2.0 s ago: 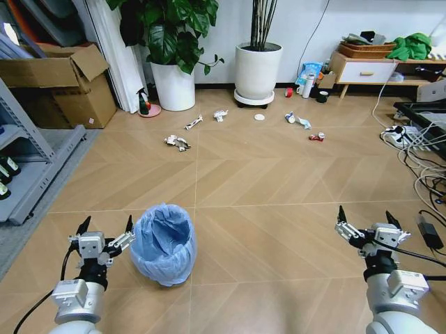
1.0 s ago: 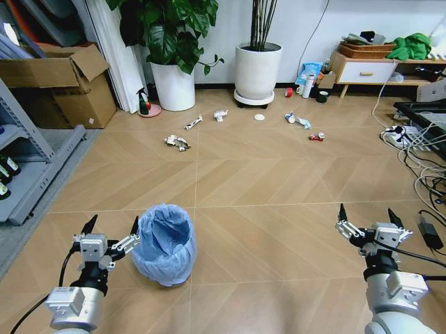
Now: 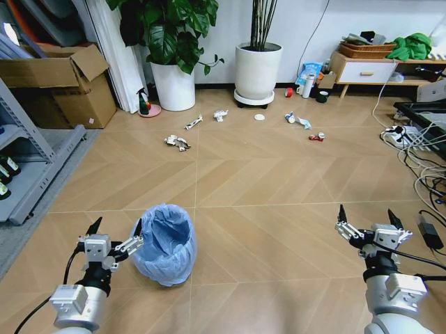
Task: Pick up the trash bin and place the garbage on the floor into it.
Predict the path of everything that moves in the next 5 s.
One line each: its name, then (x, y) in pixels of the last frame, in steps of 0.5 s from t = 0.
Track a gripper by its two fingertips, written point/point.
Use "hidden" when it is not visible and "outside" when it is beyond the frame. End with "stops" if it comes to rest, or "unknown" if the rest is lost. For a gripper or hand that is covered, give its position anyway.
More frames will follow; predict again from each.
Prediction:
trash bin with blue liner: (164, 245) (164, 245) (164, 245) (164, 245) (164, 245) (163, 244) (163, 240) (165, 225) (160, 210) (165, 214) (167, 218)
crumpled white and brown cardboard: (177, 143) (177, 143) (177, 143) (177, 143) (177, 143) (177, 143) (177, 143) (177, 143) (177, 143) (179, 145) (183, 150)
robot's left gripper: (104, 221)/(139, 222) (113, 221)/(143, 219) (125, 228)/(150, 226) (126, 228)/(150, 226) (125, 231)/(148, 229) (132, 233)/(144, 231) (138, 233)/(138, 233) (135, 220)/(135, 220) (130, 211)/(130, 211) (134, 213)/(134, 213) (136, 214)/(136, 214)
robot's right gripper: (385, 210)/(344, 207) (382, 209)/(342, 207) (379, 213)/(340, 211) (382, 216)/(342, 213) (381, 216)/(342, 213) (382, 217)/(343, 213) (382, 217)/(343, 214) (388, 215)/(348, 210) (393, 213)/(352, 210) stops

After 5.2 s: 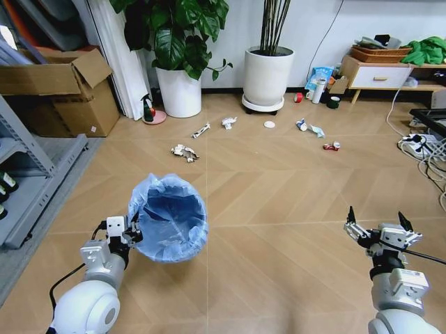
trash bin with blue liner: (168, 219) (169, 219) (170, 220) (171, 222) (171, 222) (171, 222) (170, 223) (166, 225) (159, 229) stops
crumpled white and brown cardboard: (185, 153) (190, 164) (199, 177) (213, 194) (230, 217) (247, 245) (255, 263) (256, 269) (256, 269) (257, 269) (261, 260)
long black and white wrapper: (201, 130) (207, 139) (215, 149) (228, 161) (242, 177) (258, 197) (265, 209) (266, 213) stops
crumpled white tissue: (229, 122) (235, 130) (245, 139) (259, 150) (276, 165) (294, 182) (303, 192) (305, 196) stops
robot's left gripper: (137, 215)/(137, 215) (138, 215)/(138, 215) (139, 217)/(139, 217) (139, 217)/(140, 217) (140, 217)/(140, 217) (140, 217)/(140, 217) (140, 217)/(140, 217) (135, 221)/(135, 221) (125, 227)/(126, 227) stops
robot's right gripper: (396, 213)/(353, 209) (393, 214)/(352, 209) (392, 215)/(350, 210) (392, 215)/(350, 210) (392, 215)/(350, 211) (392, 216)/(350, 211) (381, 217)/(342, 213) (325, 219)/(300, 225) (281, 249)/(263, 260) (265, 255)/(249, 266) (260, 264)/(251, 268)

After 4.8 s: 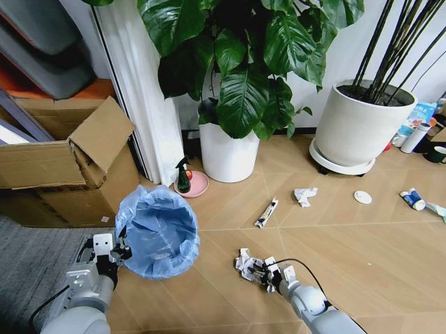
trash bin with blue liner: (157, 232) (161, 232) (165, 231) (172, 231) (184, 230) (190, 227) (189, 227) (187, 228) (185, 227) (184, 225) (181, 228)
crumpled white and brown cardboard: (257, 269) (267, 247) (276, 224) (266, 194) (224, 178) (194, 197) (188, 208) (188, 212) (193, 213) (197, 214) (184, 227)
robot's left gripper: (125, 229)/(125, 229) (126, 229)/(126, 229) (131, 223)/(131, 223) (141, 225)/(141, 225) (160, 218)/(161, 218) (164, 215)/(164, 215) (162, 216)/(162, 216) (161, 219)/(161, 219) (160, 216)/(160, 216) (158, 216)/(158, 216) (155, 217)/(155, 217)
robot's right gripper: (262, 261)/(249, 268) (260, 266)/(256, 267) (280, 234)/(280, 234) (284, 179)/(284, 179) (229, 170)/(229, 170) (206, 187)/(204, 188) (209, 189)/(196, 199) (210, 178)/(188, 196) (219, 183)/(198, 201) (222, 185)/(201, 203) (237, 176)/(213, 189)

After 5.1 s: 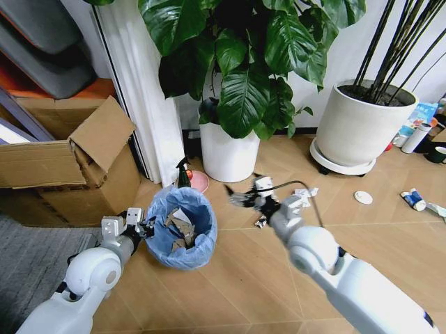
trash bin with blue liner: (180, 228) (181, 235) (183, 237) (184, 237) (185, 237) (185, 237) (185, 236) (185, 236) (185, 239) (185, 243) (183, 245)
crumpled white and brown cardboard: (181, 230) (180, 236) (183, 238) (184, 238) (185, 237) (185, 237) (185, 237) (185, 237) (185, 240) (185, 244) (183, 246)
long black and white wrapper: (266, 213) (266, 213) (269, 219) (272, 231) (275, 244) (277, 251) (277, 251) (279, 251) (283, 244) (287, 231) (270, 205)
crumpled white tissue: (305, 196) (305, 196) (309, 201) (313, 212) (318, 222) (321, 228) stops
robot's left gripper: (155, 218)/(155, 218) (155, 224)/(155, 224) (156, 226)/(156, 226) (158, 226)/(158, 226) (158, 225)/(158, 225) (159, 225)/(159, 225) (159, 224)/(160, 224) (159, 225)/(159, 225) (160, 227)/(160, 227) (158, 232)/(158, 232) (157, 233)/(157, 233)
robot's right gripper: (248, 174)/(224, 185) (294, 183)/(269, 190) (298, 190)/(273, 196) (298, 195)/(273, 201) (300, 237)/(277, 239) (290, 245)/(270, 244) (290, 251)/(270, 249) (285, 251)/(273, 250) (280, 252)/(279, 252) (290, 233)/(290, 233) (269, 208)/(269, 208)

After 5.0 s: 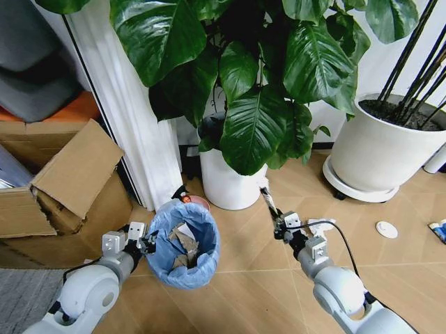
trash bin with blue liner: (183, 245) (192, 245) (199, 244) (197, 243) (195, 242) (193, 242) (194, 244) (194, 245) (191, 243) stops
crumpled white and brown cardboard: (183, 246) (193, 245) (200, 244) (197, 243) (195, 242) (194, 241) (195, 242) (194, 243) (192, 241) stops
long black and white wrapper: (270, 205) (243, 194) (219, 189) (207, 213) (195, 236) (186, 255) (187, 256) (187, 257) (184, 256) stops
crumpled white tissue: (321, 228) (321, 228) (321, 228) (321, 228) (321, 228) (315, 229) (287, 230) (263, 232) stops
robot's left gripper: (157, 233)/(157, 233) (165, 232)/(165, 232) (173, 231)/(174, 231) (171, 228)/(171, 228) (168, 229)/(168, 229) (167, 230)/(167, 230) (167, 232)/(167, 232) (168, 233)/(168, 233) (164, 231)/(164, 231) stops
robot's right gripper: (269, 208)/(269, 208) (240, 189)/(240, 189) (217, 193)/(216, 194) (215, 199)/(201, 210) (259, 182)/(234, 194) (289, 190)/(264, 198) (285, 192)/(260, 201) (287, 198)/(263, 206) (291, 222)/(271, 227) (266, 234)/(248, 236) (265, 231)/(248, 234)

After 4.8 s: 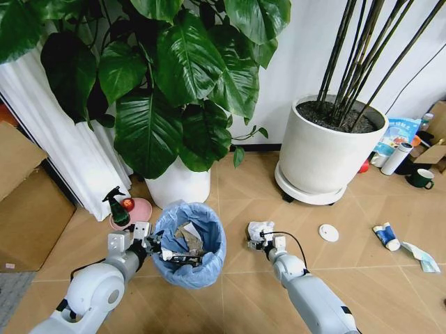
long black and white wrapper: (182, 257) (182, 257) (183, 257) (183, 257) (182, 256) (182, 255) (186, 252) (185, 251) (184, 249) stops
crumpled white tissue: (260, 232) (262, 228) (263, 225) (269, 220) (272, 198) (269, 173) (230, 191) (211, 228) (199, 248) stops
robot's left gripper: (162, 232)/(162, 232) (163, 232)/(163, 232) (164, 232)/(164, 232) (164, 231)/(164, 231) (162, 231)/(162, 231) (165, 229)/(165, 229) (169, 226)/(170, 226) (168, 223)/(168, 223) stops
robot's right gripper: (266, 234)/(248, 237) (264, 233)/(251, 234) (263, 235)/(260, 235) (266, 232)/(266, 232) (280, 207)/(280, 207) (268, 192)/(268, 192) (218, 201)/(218, 201) (198, 223)/(195, 226) (223, 202)/(205, 215) (288, 185)/(263, 194) (300, 186)/(275, 192)

